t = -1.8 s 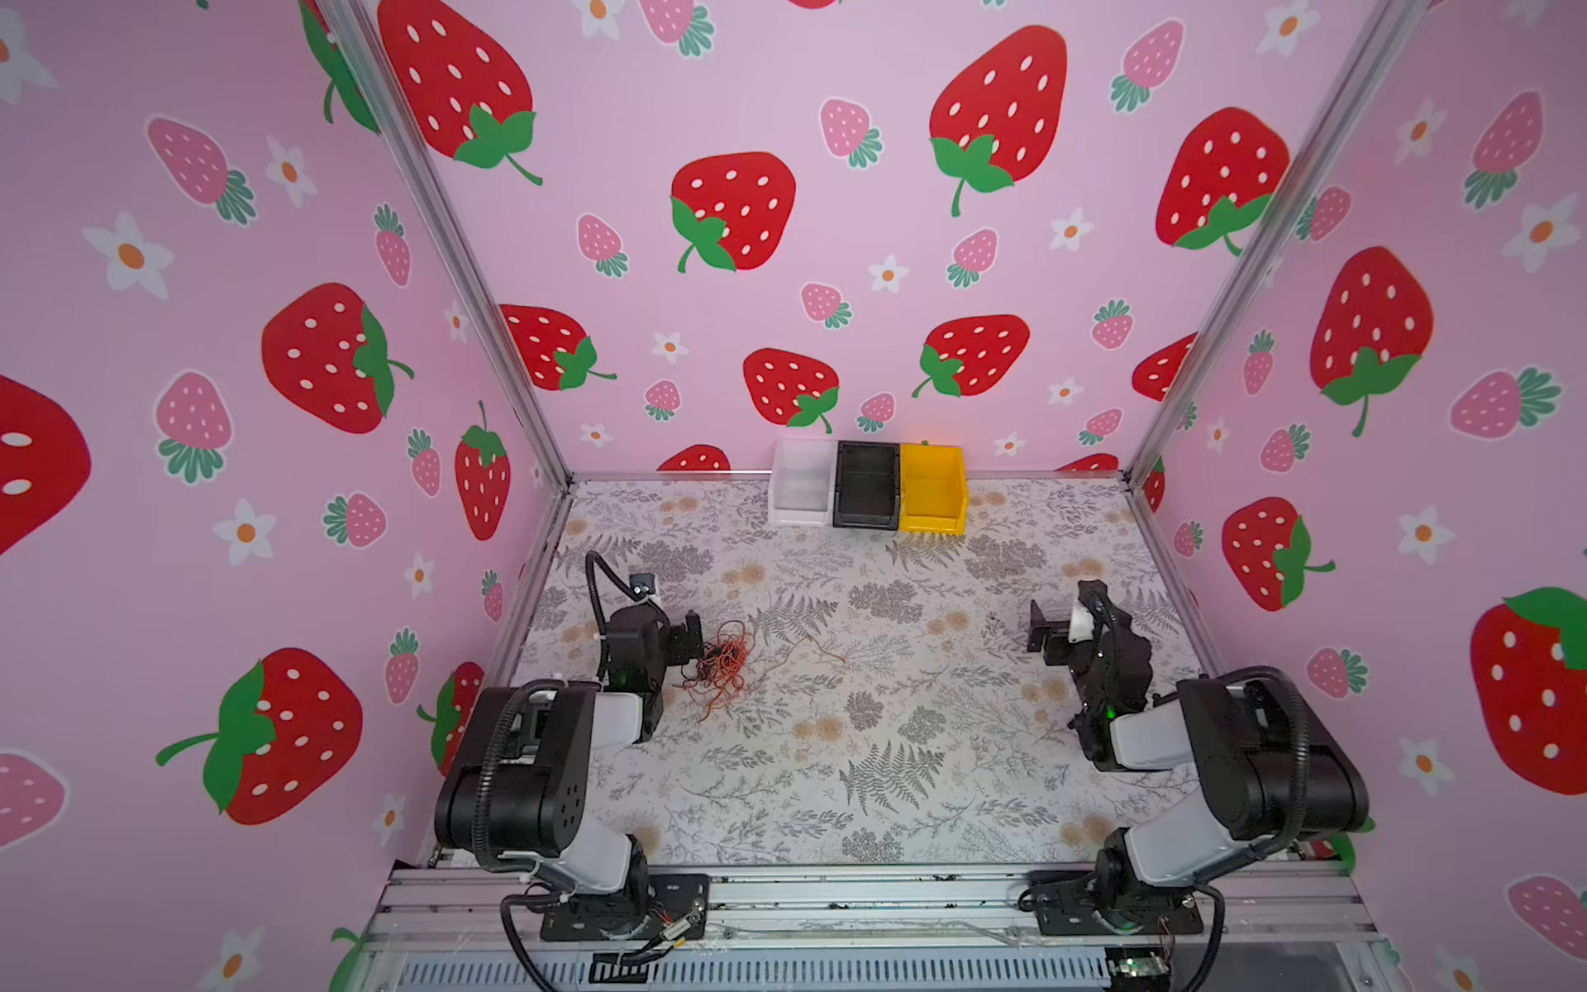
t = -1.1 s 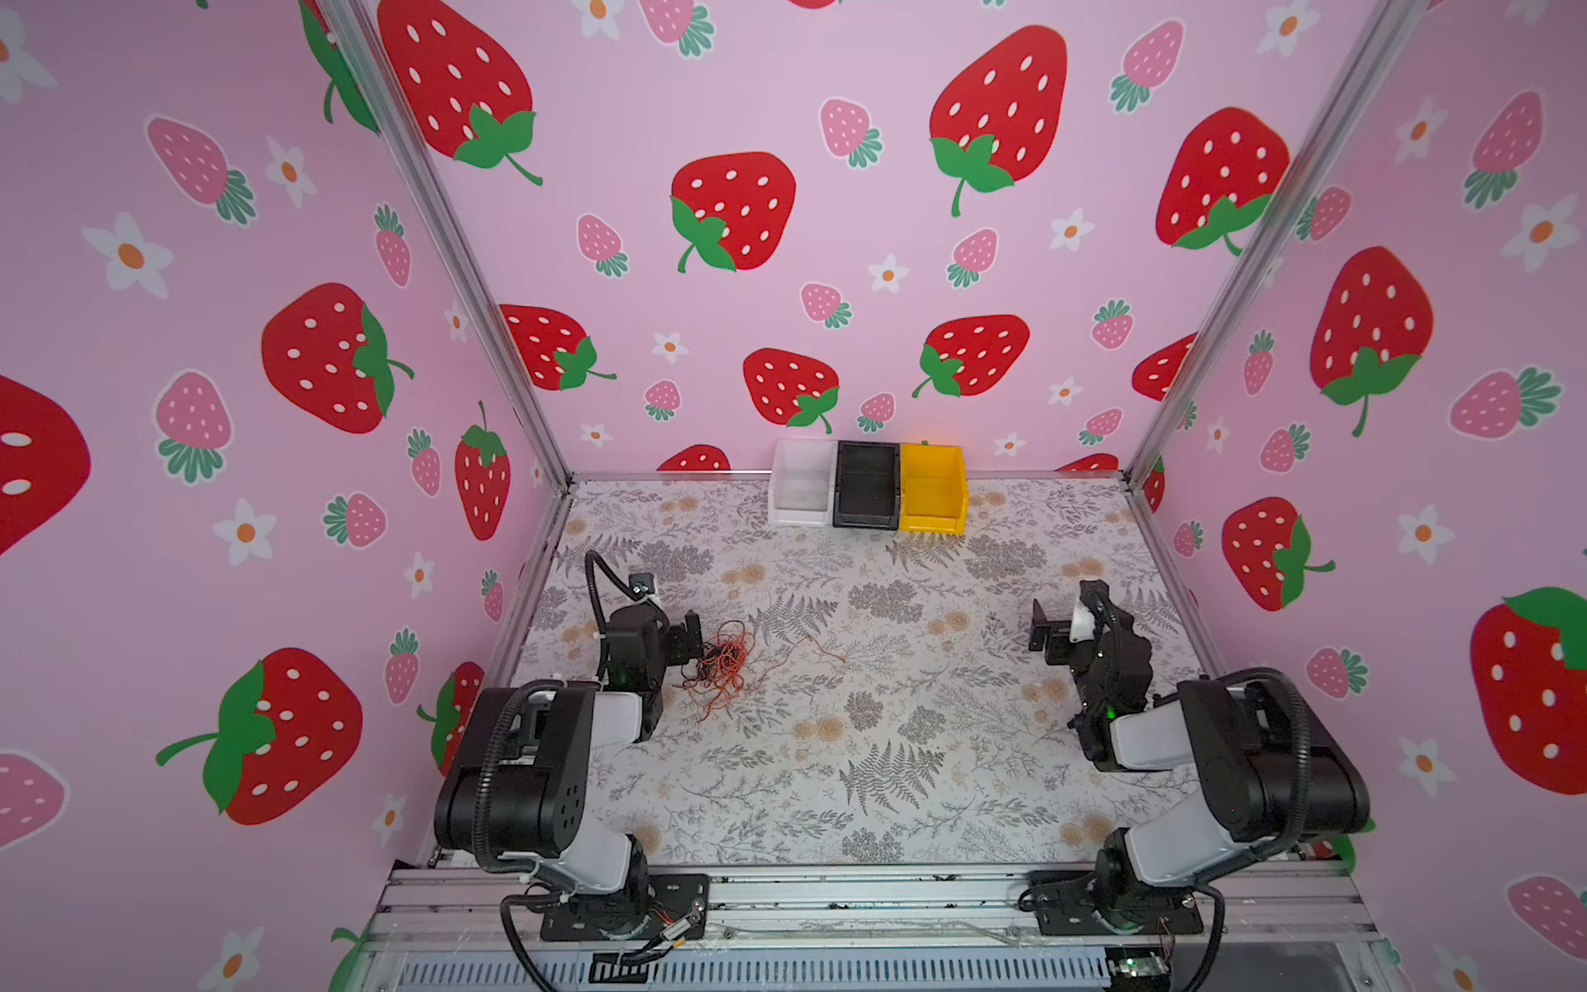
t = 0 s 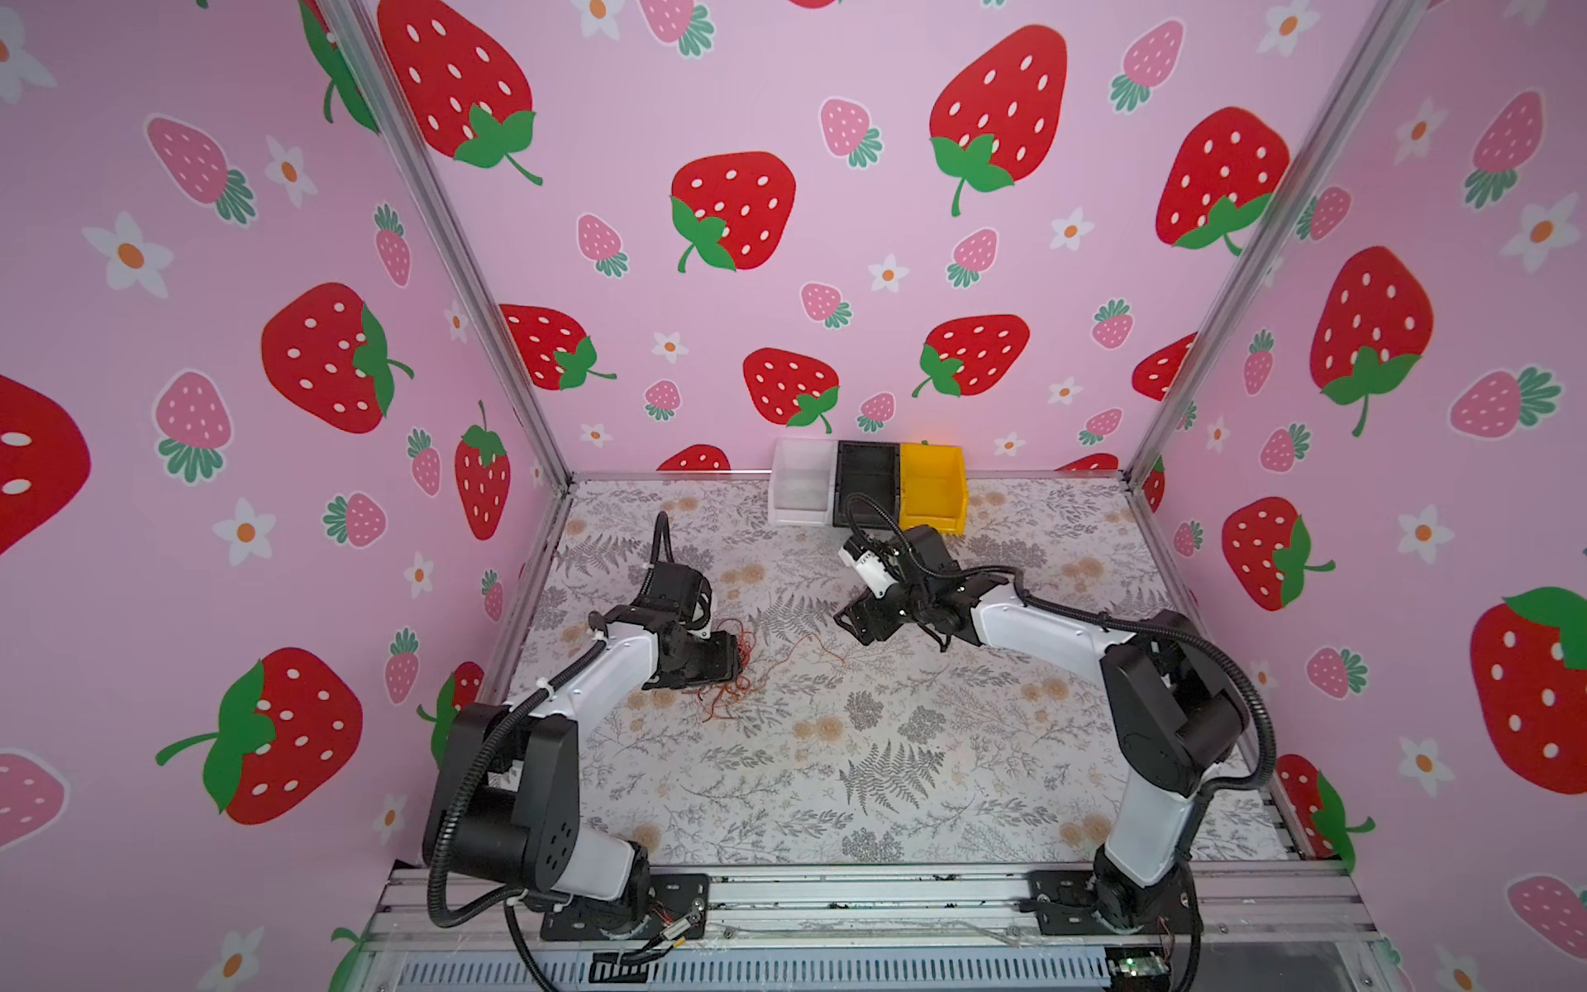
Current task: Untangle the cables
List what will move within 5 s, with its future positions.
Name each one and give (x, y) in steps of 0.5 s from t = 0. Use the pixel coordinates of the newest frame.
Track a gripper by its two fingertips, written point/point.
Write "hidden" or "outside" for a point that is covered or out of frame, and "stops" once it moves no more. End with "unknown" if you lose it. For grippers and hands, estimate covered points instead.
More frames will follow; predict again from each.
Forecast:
orange cable: (756, 667) (767, 664) (778, 659) (786, 650) (793, 635) (811, 610) (830, 612) (852, 616) (859, 629) (865, 637) (878, 637)
orange cable: (724, 670) (740, 667) (754, 663) (766, 654) (776, 635) (776, 620) (774, 624) (777, 628) (777, 643) (788, 637) (808, 611)
red cable: (724, 662) (738, 661) (752, 658) (765, 649) (774, 630) (771, 618) (769, 621) (769, 625) (770, 641) (783, 633) (803, 604)
red cable: (724, 662) (738, 661) (752, 658) (765, 649) (774, 630) (771, 618) (769, 621) (769, 625) (770, 641) (783, 633) (803, 604)
black cable: (714, 660) (728, 657) (741, 653) (753, 645) (761, 630) (756, 618) (755, 621) (752, 625) (756, 636) (771, 625) (793, 597)
robot's left gripper: (709, 675)/(741, 670) (733, 663)/(740, 663) (741, 661)/(743, 661) (754, 658)/(755, 658) (763, 638)/(764, 638) (760, 626)/(761, 626) (749, 630)/(750, 631) (738, 635)/(740, 635) (741, 644)/(742, 644) (763, 649)/(764, 649) (787, 603)/(788, 603)
robot's right gripper: (835, 618)/(867, 596) (830, 639)/(851, 607) (822, 638)/(829, 601) (814, 613)/(817, 592) (821, 605)/(821, 604) (902, 558)/(902, 558) (1003, 548)/(1003, 548) (1074, 570)/(1075, 570) (1063, 591)/(1063, 591) (997, 634)/(1027, 606) (928, 639)/(956, 591)

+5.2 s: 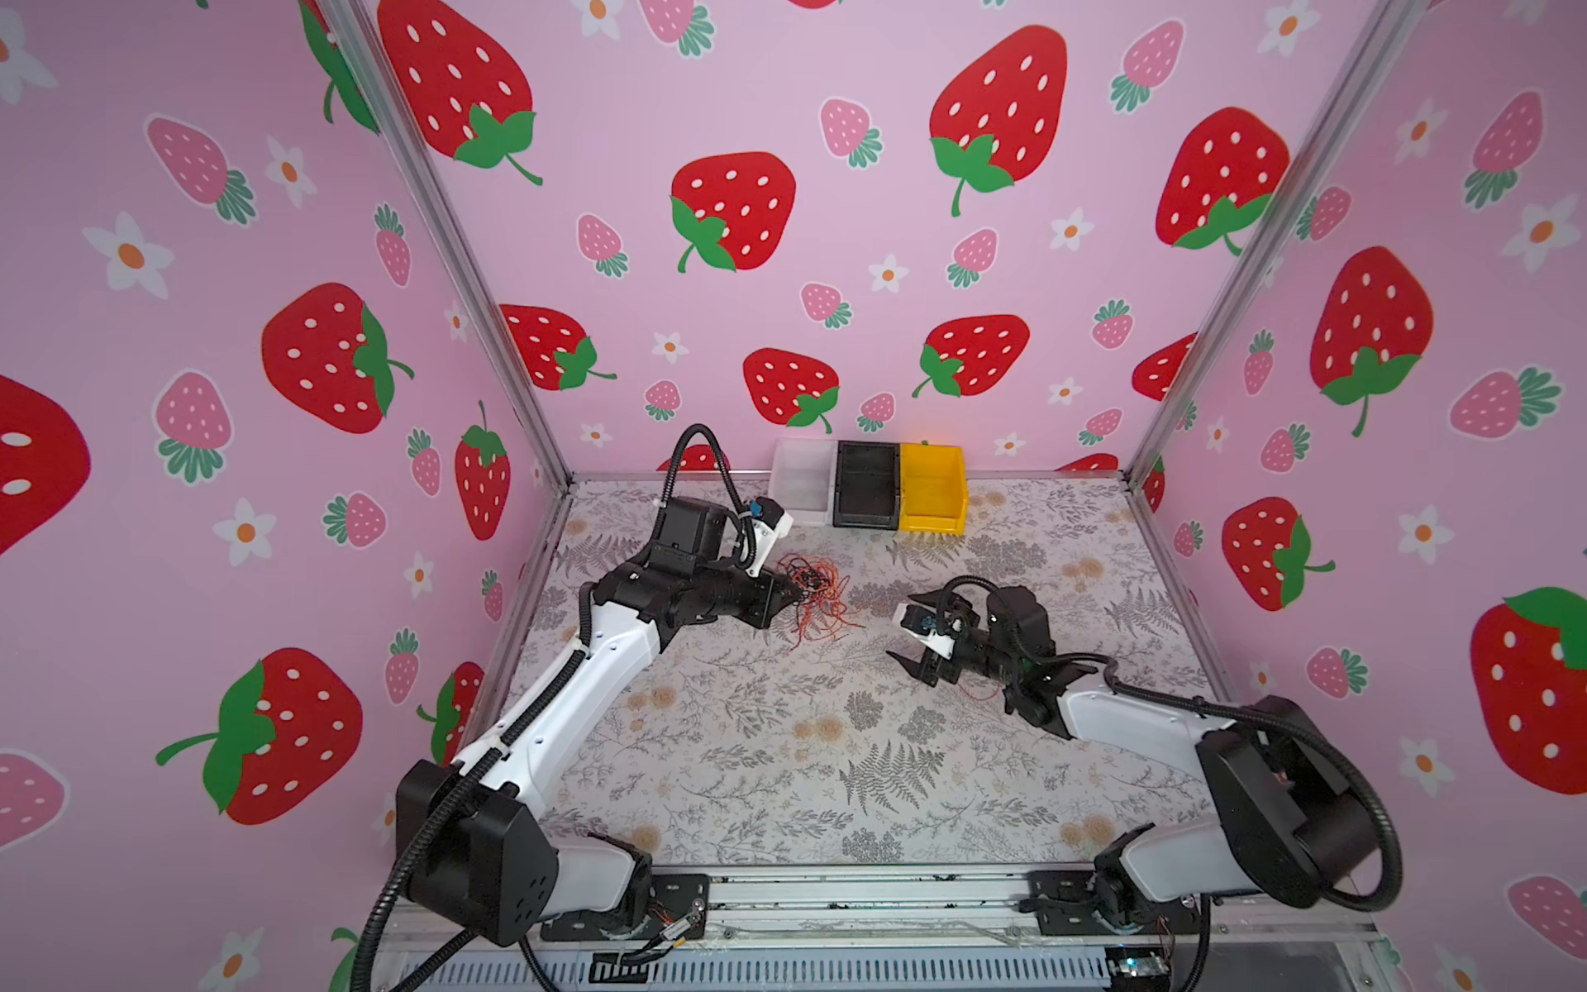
orange cable: (883, 637) (888, 645) (890, 642) (952, 659) (992, 669) (1000, 666) (989, 634) (949, 558) (910, 481) (888, 444) (865, 459)
orange cable: (816, 600) (828, 600) (831, 595) (843, 591) (834, 599) (793, 626) (772, 644) (779, 650) stops
red cable: (811, 593) (823, 593) (823, 588) (826, 589) (816, 602) (785, 630) (770, 651) (781, 660) (791, 670) stops
red cable: (811, 593) (823, 593) (823, 588) (826, 589) (816, 602) (785, 630) (770, 650) (781, 656) stops
black cable: (801, 585) (811, 585) (811, 580) (803, 588) (788, 600) (760, 617) (750, 630) (766, 638) (781, 645) stops
robot's left gripper: (798, 594)/(799, 594) (809, 594)/(810, 595) (805, 589)/(806, 590) (767, 593)/(768, 593) (755, 611)/(756, 611) (735, 622)/(736, 622) (726, 632)/(727, 632) (759, 640)/(768, 640) (756, 613)/(784, 616) (754, 614)/(784, 615) (743, 619)/(773, 619)
robot's right gripper: (889, 649)/(912, 599) (866, 615)/(887, 576) (877, 593)/(878, 592) (968, 566)/(968, 565) (1009, 569)/(1010, 569) (1043, 564)/(1044, 563) (1056, 560)/(1057, 559) (1005, 501)/(1005, 500) (953, 417)/(953, 417) (914, 337)/(915, 337) (898, 356)/(898, 356)

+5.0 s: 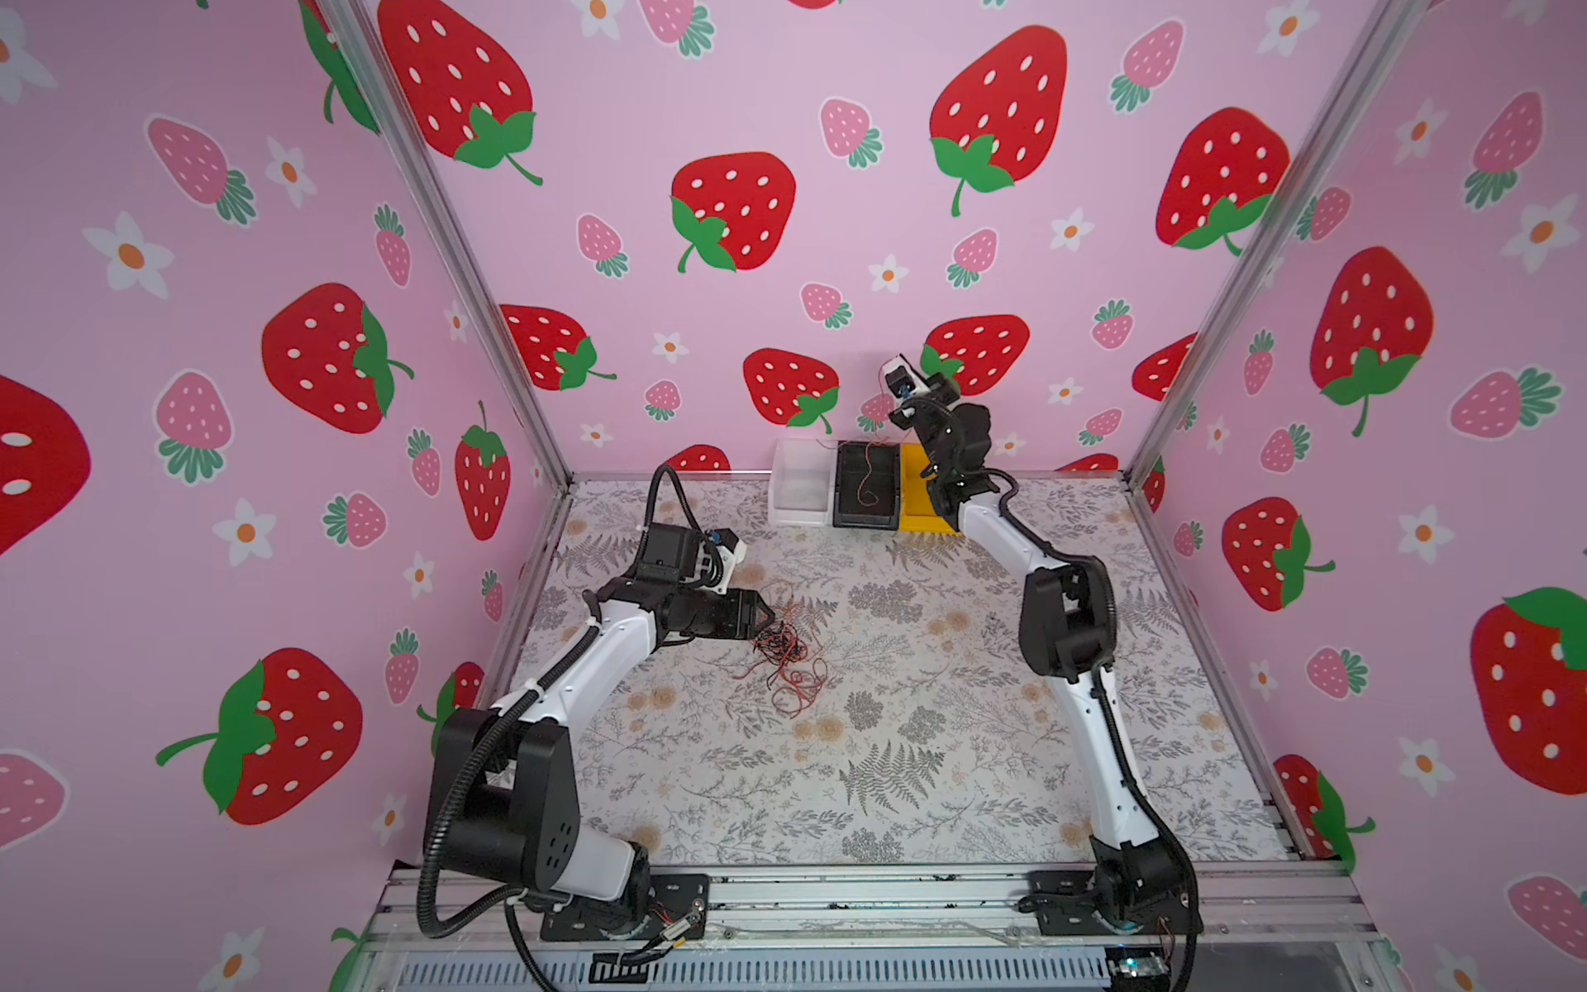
orange cable: (865, 459) (863, 481) (865, 487) (865, 489) (866, 489) (869, 499) (873, 521) stops
white bin: (801, 481) (801, 481) (801, 481) (801, 481) (801, 482) (804, 500) (806, 526) stops
black bin: (865, 484) (865, 484) (865, 484) (865, 484) (866, 484) (869, 497) (873, 521) stops
robot's left gripper: (743, 619)/(773, 619) (738, 629)/(768, 628) (738, 632)/(768, 630) (737, 633)/(767, 631) (736, 632)/(765, 631) (732, 637)/(763, 635) (741, 649)/(772, 647) (772, 646)/(787, 647) (740, 629)/(775, 631) (742, 603)/(767, 595) (764, 591)/(784, 585)
robot's right gripper: (897, 356)/(898, 356) (875, 432)/(886, 424) (869, 436)/(903, 417) (876, 450)/(908, 443) (880, 470)/(909, 468) (891, 497)/(904, 497) (894, 525)/(916, 522) (877, 511)/(907, 497) (811, 564)/(830, 547) (791, 628)/(802, 613) (792, 650)/(803, 631)

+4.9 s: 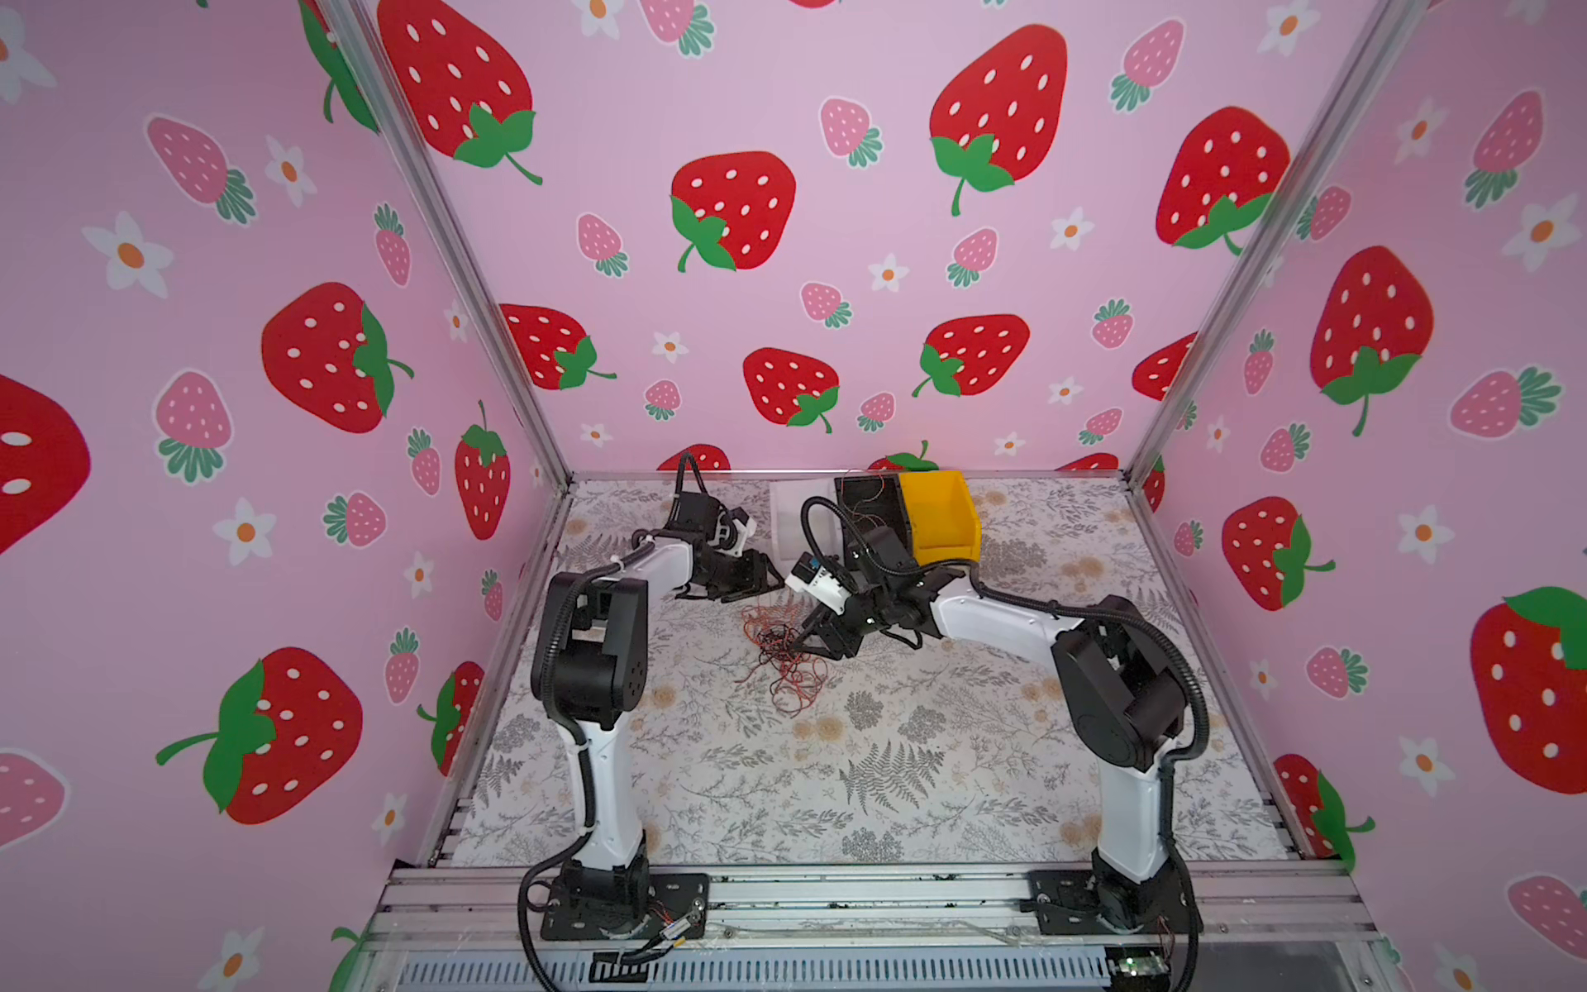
orange cable: (784, 650) (781, 647) (779, 647) (781, 652) (788, 657) (785, 663) (781, 664) (785, 659) (805, 615) (793, 611) (776, 618)
red cable: (789, 667) (789, 665) (786, 662) (787, 662) (791, 666) (787, 673) (784, 675) (788, 671) (847, 617) (873, 607) (916, 598)
red cable: (789, 660) (786, 657) (786, 657) (788, 659) (793, 664) (790, 670) (789, 672) (793, 668) (857, 612) (884, 600) (933, 593)
black cable: (781, 645) (779, 642) (776, 640) (776, 646) (781, 658) (778, 666) (776, 670) (783, 665) (845, 604) (879, 596) (935, 600)
robot's left gripper: (762, 590)/(784, 584) (770, 594)/(786, 590) (769, 606)/(782, 603) (755, 585)/(779, 581) (762, 607)/(790, 608) (767, 639)/(794, 638) (772, 646)/(792, 645) (779, 645)/(781, 645) (740, 615)/(740, 615) (697, 616)/(697, 616) (673, 625)/(673, 625)
robot's right gripper: (793, 647)/(804, 630) (789, 655)/(801, 637) (794, 653)/(804, 641) (803, 648)/(805, 644) (807, 638)/(809, 636) (807, 651)/(818, 636) (808, 661)/(815, 650) (815, 658)/(815, 658) (886, 594)/(887, 593) (944, 573)/(945, 572) (1016, 569)/(1017, 568)

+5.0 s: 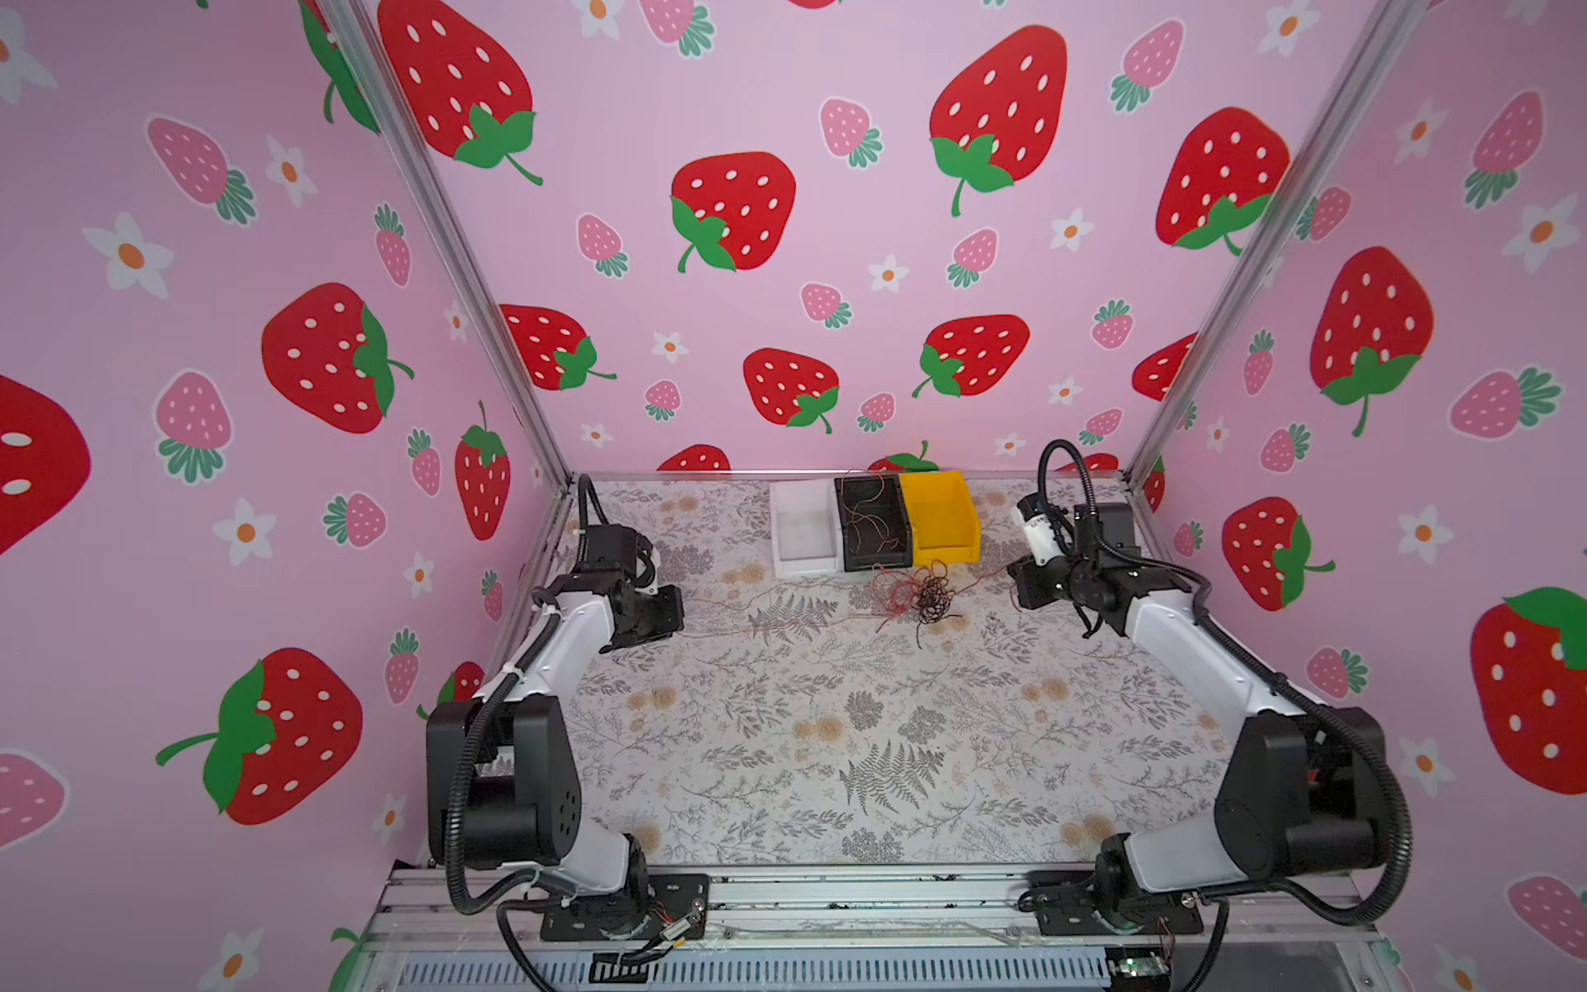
orange cable: (779, 618) (735, 626) (679, 631) (701, 626) (796, 544) (869, 480) (885, 459) (881, 455) (874, 478) (871, 507) (874, 520)
red cable: (913, 598) (961, 598) (999, 590) (992, 588) (922, 613) (875, 630) stops
red cable: (930, 593) (976, 593) (1008, 587) (1001, 587) (939, 623) (898, 647) stops
black cable: (932, 600) (978, 605) (1011, 613) (1000, 611) (929, 639) (883, 660) stops
robot's left gripper: (674, 625)/(674, 624) (644, 633)/(645, 632) (623, 631)/(624, 631) (672, 602)/(672, 602) (775, 485)/(775, 485) (866, 412)/(866, 412) (876, 396)/(876, 396) (873, 397)/(873, 397) (867, 404)/(867, 404) (863, 457)/(863, 457) (864, 501)/(880, 503)
robot's right gripper: (1012, 569)/(1012, 568) (1064, 585)/(1065, 585) (1099, 604)/(1100, 604) (1042, 610)/(1042, 610) (959, 634)/(960, 634) (938, 677)/(938, 677) stops

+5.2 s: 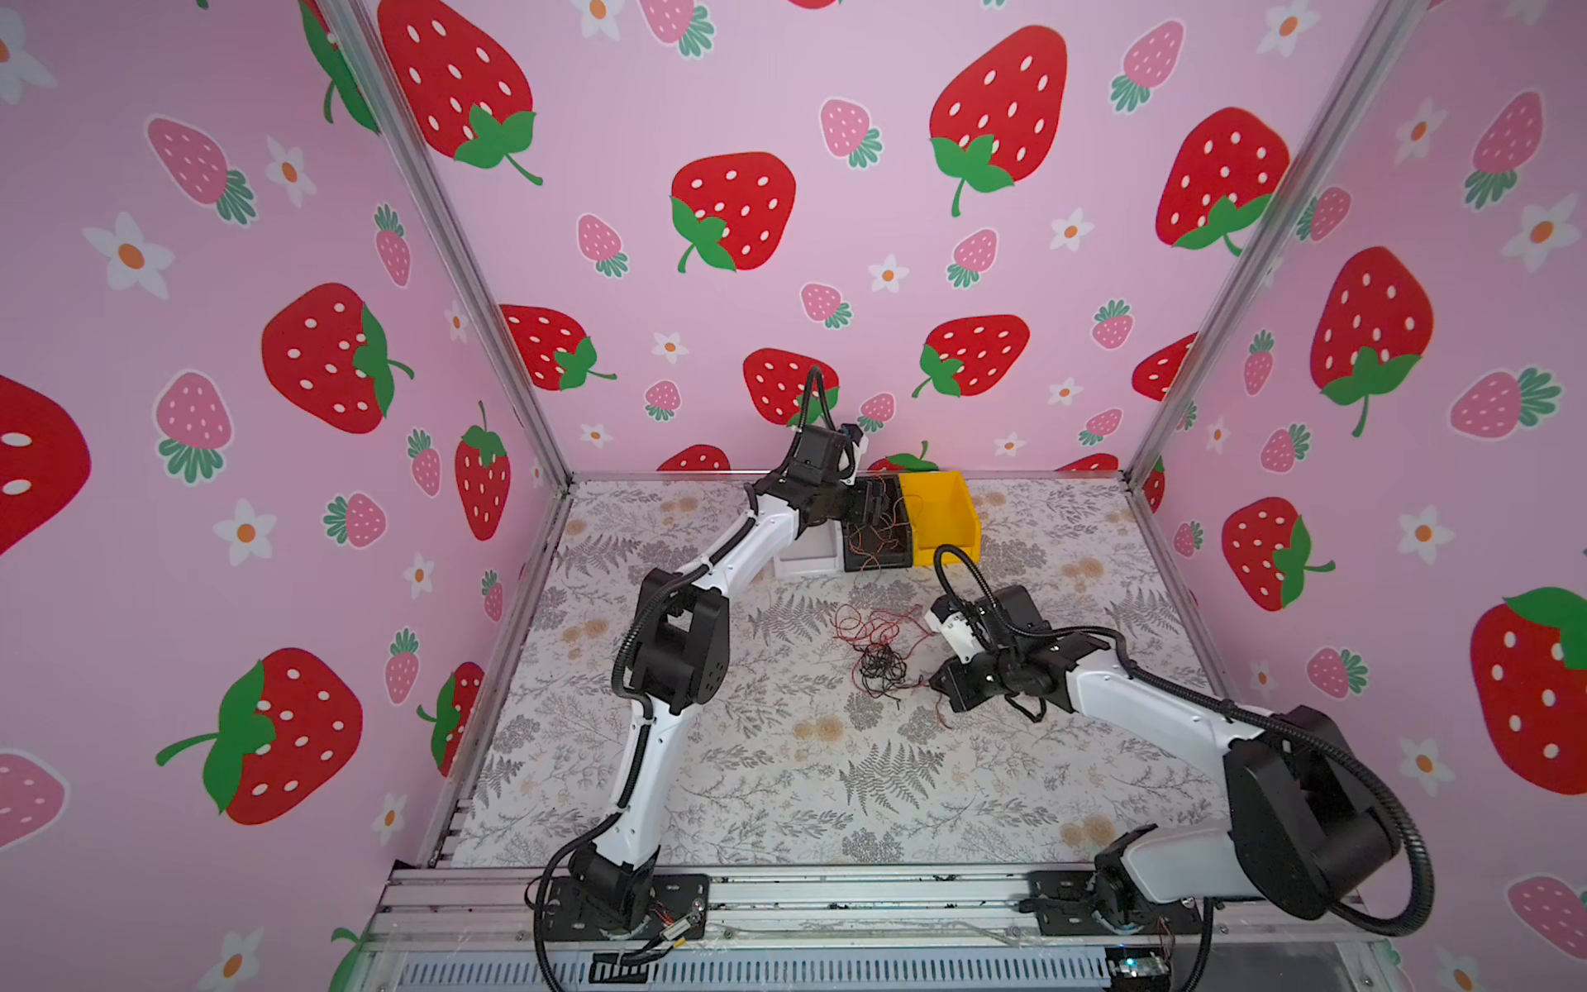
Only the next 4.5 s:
red cable: (875, 630) (875, 630) (877, 631) (880, 632) (879, 631) (857, 625) (764, 611) (723, 579) (780, 525) (806, 515)
red cable: (898, 647) (899, 644) (901, 641) (903, 639) (910, 634) (933, 621) (963, 614) (997, 604) (960, 620) (933, 624)
black cable: (880, 665) (887, 661) (892, 661) (896, 662) (905, 658) (940, 640) (976, 642) (990, 637) (970, 645) (943, 647)
robot's left gripper: (852, 497)/(887, 501) (818, 497)/(853, 509) (829, 625)/(855, 633) (846, 618)/(869, 623) (856, 620)/(862, 622) (827, 613)/(827, 613) (740, 582)/(740, 582) (706, 565)/(707, 565) (762, 499)/(763, 499) (798, 487)/(798, 487)
robot's right gripper: (934, 683)/(934, 683) (941, 669)/(941, 669) (952, 671)/(953, 671) (952, 676)/(953, 676) (960, 664)/(961, 664) (999, 637)/(1000, 637) (1051, 634)/(1051, 634) (1049, 632)/(1049, 632) (987, 644)/(987, 643) (964, 658)/(964, 658)

